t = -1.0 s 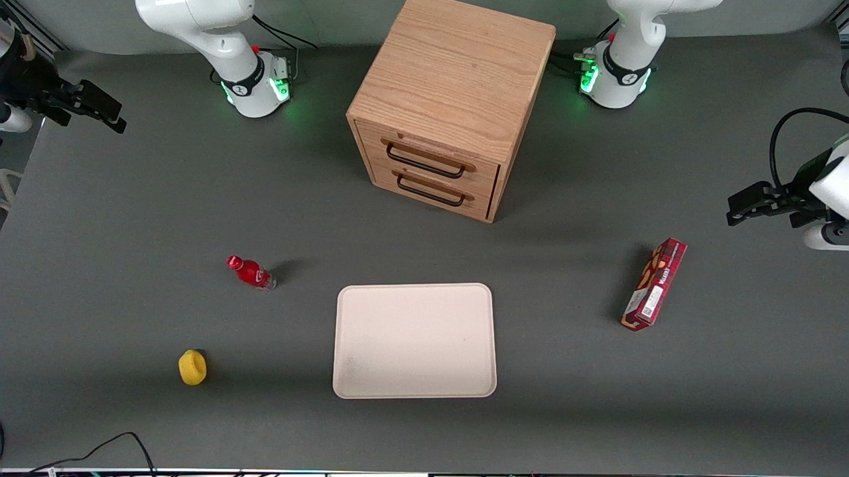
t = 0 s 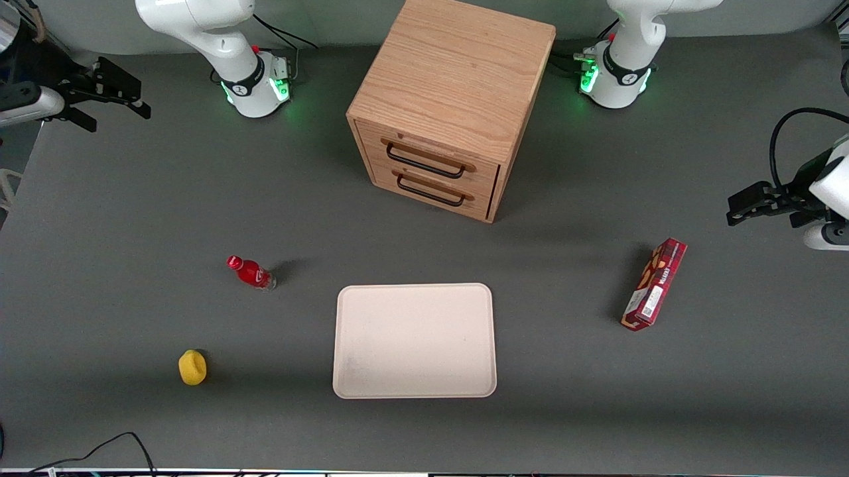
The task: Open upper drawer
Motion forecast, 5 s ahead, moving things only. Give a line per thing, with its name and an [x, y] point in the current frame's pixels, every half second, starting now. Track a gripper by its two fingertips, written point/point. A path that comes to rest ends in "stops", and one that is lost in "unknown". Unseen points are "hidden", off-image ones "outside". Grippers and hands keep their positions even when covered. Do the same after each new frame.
wooden upper drawer with black handle: [443, 111] [443, 111] [443, 111] [443, 111] [443, 111] [443, 111] [442, 115] [433, 137] [425, 159] [418, 176] [410, 193]
gripper: [101, 129]/[151, 115] [229, 155]/[263, 117] [335, 177]/[358, 136] [386, 201]/[406, 163] [406, 195]/[425, 158] [408, 194]/[427, 158] [409, 202]/[427, 167] [400, 233]/[421, 198] [387, 254]/[409, 221] [377, 272]/[400, 239] [361, 291]/[385, 260]

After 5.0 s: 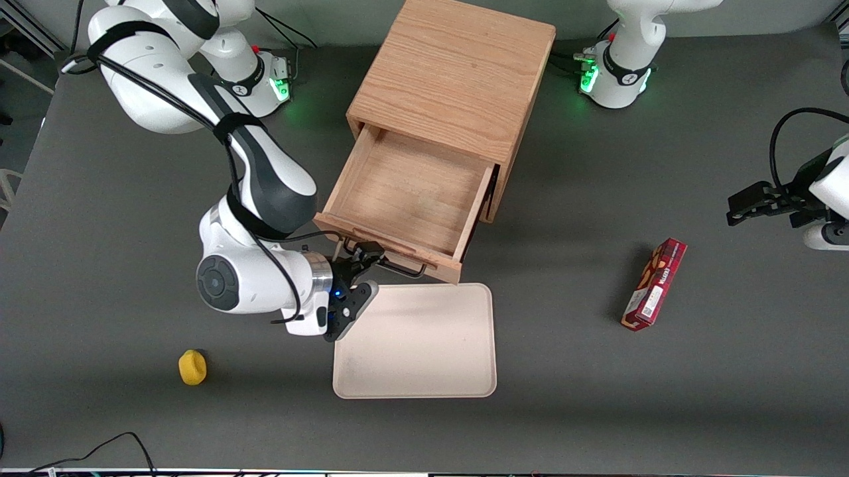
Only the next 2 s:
gripper: [360, 292]/[385, 260] [341, 307]/[368, 274] [280, 295]/[317, 254] [206, 189]/[259, 169] [140, 108]/[191, 107]

